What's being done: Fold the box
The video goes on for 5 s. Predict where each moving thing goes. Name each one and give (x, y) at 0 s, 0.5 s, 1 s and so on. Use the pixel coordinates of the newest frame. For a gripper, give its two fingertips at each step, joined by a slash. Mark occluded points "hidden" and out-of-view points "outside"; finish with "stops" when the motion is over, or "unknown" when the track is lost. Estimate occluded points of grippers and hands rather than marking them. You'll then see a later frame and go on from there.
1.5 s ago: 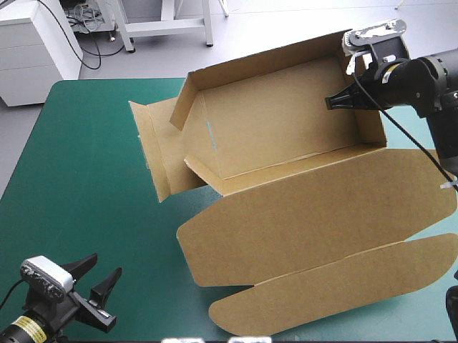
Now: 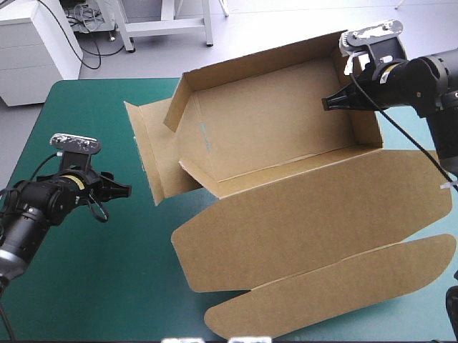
brown cardboard box: (291, 187) (293, 195) (295, 203) (295, 209) (285, 211) (275, 213) (273, 213) (280, 217) (267, 220) (258, 229) (251, 233)
left gripper: (102, 174)/(112, 174) (135, 164)/(142, 166) (168, 154)/(171, 158) (192, 147)/(193, 153) (185, 151)/(186, 158) (179, 156)/(180, 163) (177, 150)/(178, 157) (174, 154)/(178, 158) (172, 150)/(178, 152) (175, 154)/(180, 154) (176, 156)/(182, 156)
right gripper: (346, 91)/(353, 90) (338, 98)/(344, 96) (329, 104)/(335, 102) (318, 110)/(324, 107) (302, 113)/(308, 111) (287, 117)/(293, 114) (286, 117)/(291, 114) (287, 120)/(293, 118) (291, 126)/(297, 124) (288, 143)/(294, 143) (289, 151)/(295, 150)

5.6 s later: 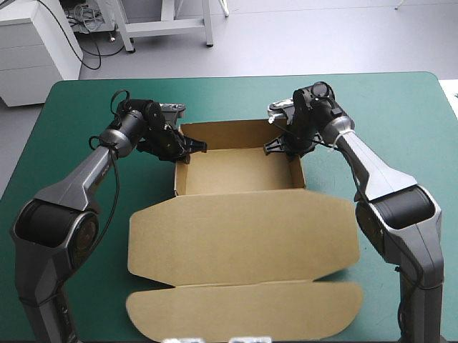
brown cardboard box: (243, 237) (240, 239) (241, 237) (241, 237) (241, 237) (242, 237) (256, 239) (317, 220) (363, 213) (398, 214) (408, 214)
left gripper: (175, 159)/(188, 160) (176, 158)/(202, 161) (171, 154)/(196, 157) (143, 166)/(169, 171) (114, 178)/(142, 186) (87, 192)/(116, 201) (92, 253)/(101, 255) (93, 261)/(98, 262) stops
right gripper: (290, 154)/(296, 154) (286, 153)/(302, 152) (286, 146)/(300, 144) (287, 143)/(299, 142) (289, 140)/(298, 140) (291, 138)/(296, 138) (294, 146)/(299, 146) (368, 139)/(373, 139) outside outside outside

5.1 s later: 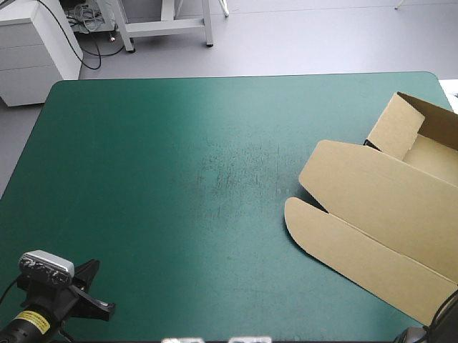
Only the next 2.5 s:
right gripper: outside outside outside (400, 183)/(444, 181) (394, 256)/(440, 250) (393, 267)/(437, 262)

